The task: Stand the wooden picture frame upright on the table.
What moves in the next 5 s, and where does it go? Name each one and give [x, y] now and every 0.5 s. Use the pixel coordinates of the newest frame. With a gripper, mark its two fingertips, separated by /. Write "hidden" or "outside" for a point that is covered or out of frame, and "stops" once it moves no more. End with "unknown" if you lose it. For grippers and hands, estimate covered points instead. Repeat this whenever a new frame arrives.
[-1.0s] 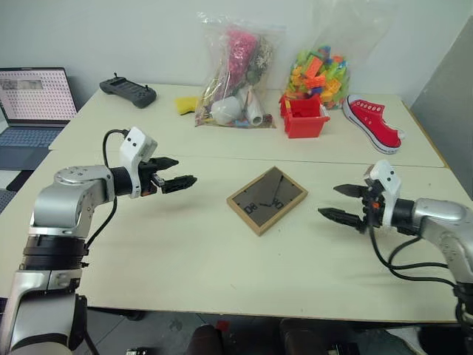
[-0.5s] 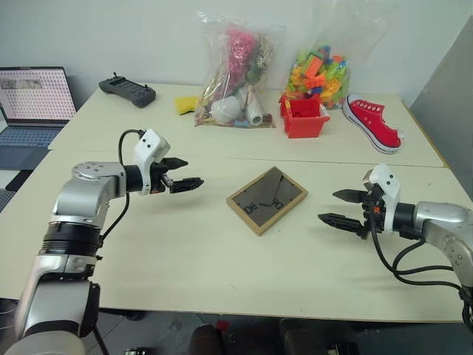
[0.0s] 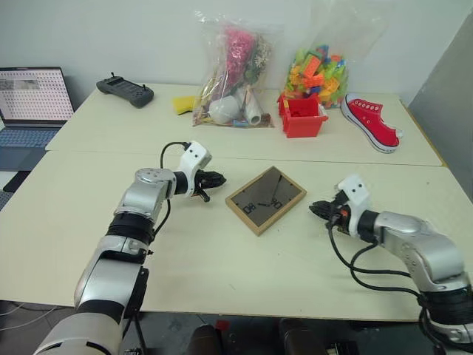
wooden picture frame: [267, 200] [266, 202] [261, 209] [255, 217] [255, 217] [249, 218] [242, 220] [238, 187] [236, 177] [240, 180] [242, 195]
left gripper: [226, 180]/[223, 177] [240, 200]/[238, 197] [236, 220]/[234, 217] [220, 241]/[218, 239] [236, 234]/[231, 237] [246, 234]/[240, 239] [256, 235]/[249, 241] [248, 209]/[243, 213] [242, 203]/[239, 207] [243, 205]/[240, 209] [242, 217]/[239, 220]
right gripper: [309, 207]/[313, 203] [296, 195]/[299, 193] [283, 201]/[285, 199] [286, 210]/[288, 208] [285, 211]/[287, 209] [280, 212]/[283, 210] [277, 212]/[279, 210] [273, 171]/[279, 164] [234, 172]/[245, 150] [237, 192]/[245, 166] [293, 183]/[307, 146]

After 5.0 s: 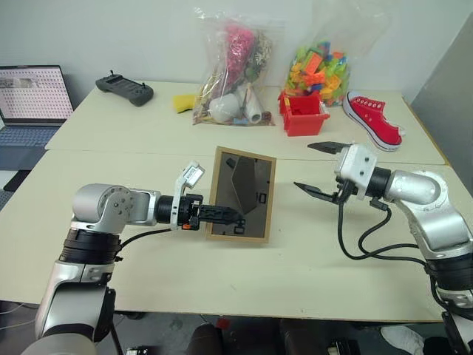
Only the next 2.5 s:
wooden picture frame: [242, 195] [251, 186] [255, 189] [251, 187] [242, 146] [242, 168]
left gripper: [242, 217]/[239, 220] [253, 206]/[248, 209] [256, 212]/[252, 214] [248, 193]/[238, 205] [202, 195]/[183, 187] [209, 203]/[186, 186]
right gripper: [293, 183]/[307, 146] [272, 149]/[269, 180] [272, 155]/[272, 169] [278, 158]/[275, 169] [261, 175]/[260, 158] [246, 199]/[250, 187]

